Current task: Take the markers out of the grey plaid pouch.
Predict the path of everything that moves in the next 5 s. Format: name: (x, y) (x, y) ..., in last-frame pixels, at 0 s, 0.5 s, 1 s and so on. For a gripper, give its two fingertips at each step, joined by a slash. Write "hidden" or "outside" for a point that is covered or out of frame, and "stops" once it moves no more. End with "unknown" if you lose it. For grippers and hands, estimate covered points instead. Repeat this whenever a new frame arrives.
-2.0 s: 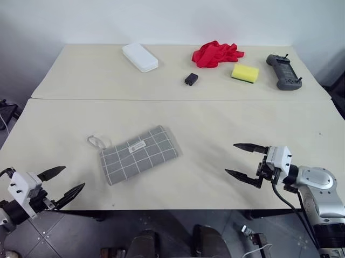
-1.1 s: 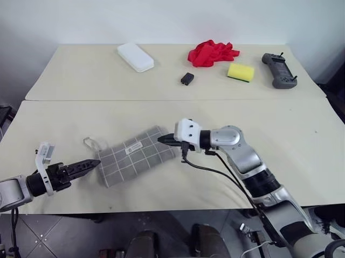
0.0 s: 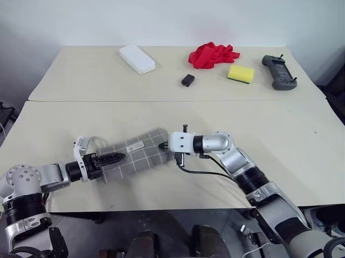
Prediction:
grey plaid pouch: (135, 155) (139, 151) (170, 116) (195, 131) (197, 128) (196, 128) (194, 130) (193, 132) (195, 133) (209, 139) (220, 147)
left gripper: (126, 155)/(122, 160) (128, 152)/(126, 154) (158, 121)/(155, 121) (187, 138)/(185, 137) (188, 138)/(187, 136) (187, 138)/(186, 136) (184, 139)/(183, 136) (183, 140)/(181, 138) (183, 138)/(181, 137) (192, 144)/(190, 142) (202, 153)/(199, 150)
right gripper: (158, 145)/(158, 147) (162, 142)/(162, 144) (233, 116)/(226, 137) (199, 123)/(190, 133) (172, 136)/(170, 139) (175, 127)/(174, 129) (193, 117)/(192, 119) (215, 114)/(214, 116) (245, 114)/(238, 125) (285, 130)/(278, 144) (242, 113)/(241, 127)

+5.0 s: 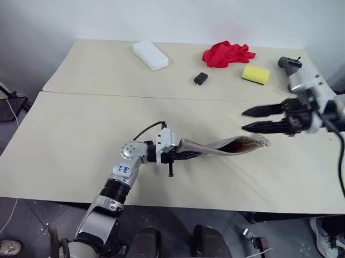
grey plaid pouch: (220, 147) (218, 146) (215, 147) (208, 151) (204, 147) (200, 145) (199, 145) (203, 140) (203, 140) (209, 143) (214, 146)
black marker with red cap: hidden hidden hidden hidden hidden hidden hidden (206, 142) (223, 123) (253, 134) (283, 146)
left gripper: (202, 153)/(199, 150) (200, 153)/(198, 150) (200, 152)/(197, 149) (191, 149)/(189, 147) (192, 148)/(190, 146) (190, 148)/(188, 145) (189, 149)/(188, 147) (190, 147)/(188, 145) (189, 148)/(187, 146) (194, 150)/(192, 148) (199, 152)/(196, 150)
right gripper: (242, 113)/(241, 127) (217, 145)/(216, 148) (204, 147)/(204, 150) (202, 145)/(207, 159) (194, 145)/(198, 154) (189, 146)/(192, 151) (191, 147)/(192, 150) (198, 139)/(198, 142) (212, 116)/(212, 125) (244, 121)/(238, 132) (276, 126)/(264, 138)

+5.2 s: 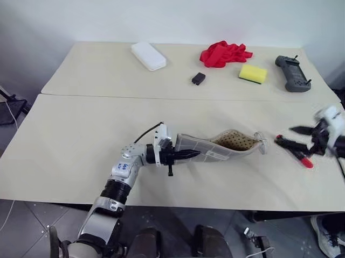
grey plaid pouch: (217, 147) (216, 148) (214, 149) (210, 151) (207, 153) (202, 152) (197, 151) (198, 149) (205, 147) (207, 145) (206, 142)
black marker with red cap: (295, 151) (295, 151) (295, 151) hidden hidden hidden (288, 147) (291, 148) hidden hidden hidden
left gripper: (201, 153)/(198, 150) (200, 153)/(197, 151) (200, 154)/(197, 151) (200, 155)/(197, 152) (199, 156)/(196, 154) (194, 156)/(192, 153) (190, 156)/(188, 153) (191, 157)/(189, 155) (197, 157)/(194, 154) (199, 157)/(196, 154) (197, 153)/(194, 151)
right gripper: (289, 128)/(274, 141) (253, 112)/(250, 125) (212, 147)/(212, 151) (197, 149)/(200, 156) (194, 150)/(198, 160) (190, 150)/(195, 159) (187, 150)/(191, 159) (190, 152)/(192, 157) (198, 149)/(199, 153) (201, 143)/(205, 151) (201, 142)/(203, 149)

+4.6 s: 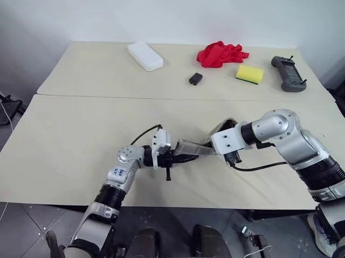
grey plaid pouch: (208, 144) (206, 142) (206, 140) (207, 137) (206, 137) (199, 137) (198, 140) (200, 143) (190, 137) (174, 120) (158, 97)
pale blue highlighter with green cap: hidden hidden hidden hidden hidden hidden (215, 135) (218, 143) (245, 136) (260, 139) (257, 154)
left gripper: (199, 156)/(196, 154) (197, 153)/(194, 150) (197, 148)/(194, 147) (200, 142)/(198, 141) (200, 139)/(198, 139) (191, 143)/(188, 142) (187, 148)/(185, 146) (189, 149)/(186, 147) (177, 142)/(174, 140) (163, 125)/(160, 125) (151, 104)/(148, 106)
right gripper: (201, 141)/(206, 150) (201, 143)/(202, 148) (202, 142)/(202, 147) (204, 140)/(205, 145) (204, 140)/(206, 144) (200, 133)/(200, 137) (202, 131)/(201, 138) (212, 136)/(209, 146) (239, 128)/(236, 135) (256, 118)/(250, 129) (258, 113)/(247, 132)

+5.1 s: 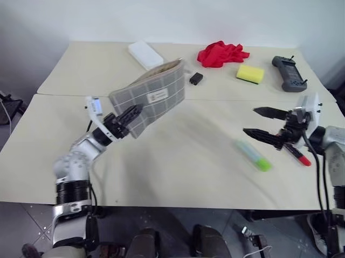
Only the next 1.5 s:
grey plaid pouch: (151, 98) (114, 128) (127, 125) (139, 127)
left gripper: (143, 104)/(141, 107) (105, 137)/(103, 140) (89, 129)/(108, 141) (92, 113)/(108, 130)
right gripper: (253, 110)/(243, 130) (232, 124)/(223, 148) (233, 121)/(225, 146) (236, 122)/(229, 147)

